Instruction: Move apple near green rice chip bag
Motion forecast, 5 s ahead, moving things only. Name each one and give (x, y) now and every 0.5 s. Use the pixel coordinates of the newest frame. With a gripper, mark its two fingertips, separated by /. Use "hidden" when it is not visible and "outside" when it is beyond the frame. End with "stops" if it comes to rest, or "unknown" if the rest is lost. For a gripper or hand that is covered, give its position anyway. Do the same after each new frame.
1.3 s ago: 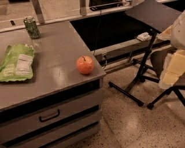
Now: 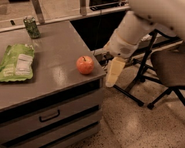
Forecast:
red apple: (85, 65) (85, 66) (84, 67) (82, 69) (78, 70) (79, 70) (79, 70) (79, 70) (79, 70) (77, 68) (76, 68)
robot gripper with yellow fingers: (109, 86)/(104, 49) (103, 83)/(98, 54) (96, 80)/(92, 59) (91, 77)/(88, 64) (90, 72)/(88, 69) (93, 81)/(89, 57) (96, 85)/(91, 50) (88, 84)/(83, 48) (79, 82)/(74, 52) (77, 79)/(74, 60) (77, 79)/(74, 62)

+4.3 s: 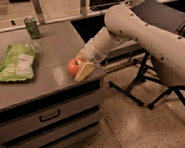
red apple: (77, 68) (76, 68) (75, 66) (66, 59) (51, 50) (44, 47) (43, 48) (43, 52) (43, 54) (44, 56) (48, 57)
robot gripper with yellow fingers: (77, 80)/(74, 60) (77, 79)/(74, 61) (75, 77)/(73, 60) (67, 70)/(64, 53) (53, 60)/(51, 44) (46, 56)/(43, 41) (45, 58)/(42, 43) (45, 61)/(43, 47) (45, 64)/(43, 48) (47, 67)/(43, 45) (49, 69)/(44, 43)

